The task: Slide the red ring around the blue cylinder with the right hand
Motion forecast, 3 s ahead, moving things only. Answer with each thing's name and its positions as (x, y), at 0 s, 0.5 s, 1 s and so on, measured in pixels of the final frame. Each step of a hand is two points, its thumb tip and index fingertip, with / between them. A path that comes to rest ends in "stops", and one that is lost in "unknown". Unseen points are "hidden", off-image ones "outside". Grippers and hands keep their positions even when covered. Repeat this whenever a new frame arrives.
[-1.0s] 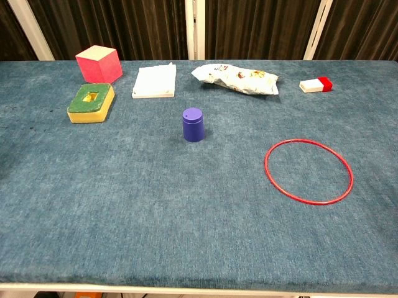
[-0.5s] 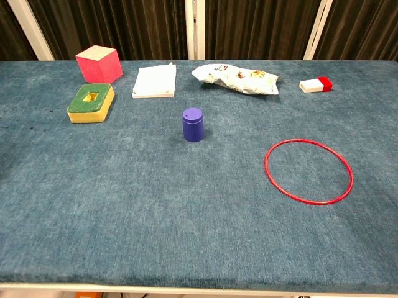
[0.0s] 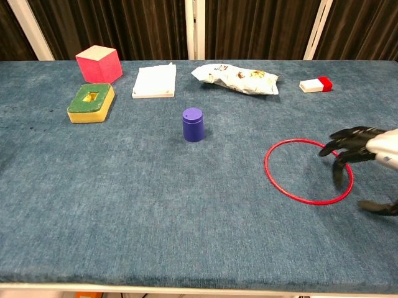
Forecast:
red ring: (308, 171) (308, 171) (320, 160) (299, 114) (223, 85) (201, 131) (203, 142)
five-fingered robot hand: (359, 204)/(338, 185) (343, 204)/(335, 196) (341, 201)/(338, 198) (320, 160)/(317, 156) (255, 123)/(251, 120) (245, 137)/(225, 127) (279, 115)/(241, 70)

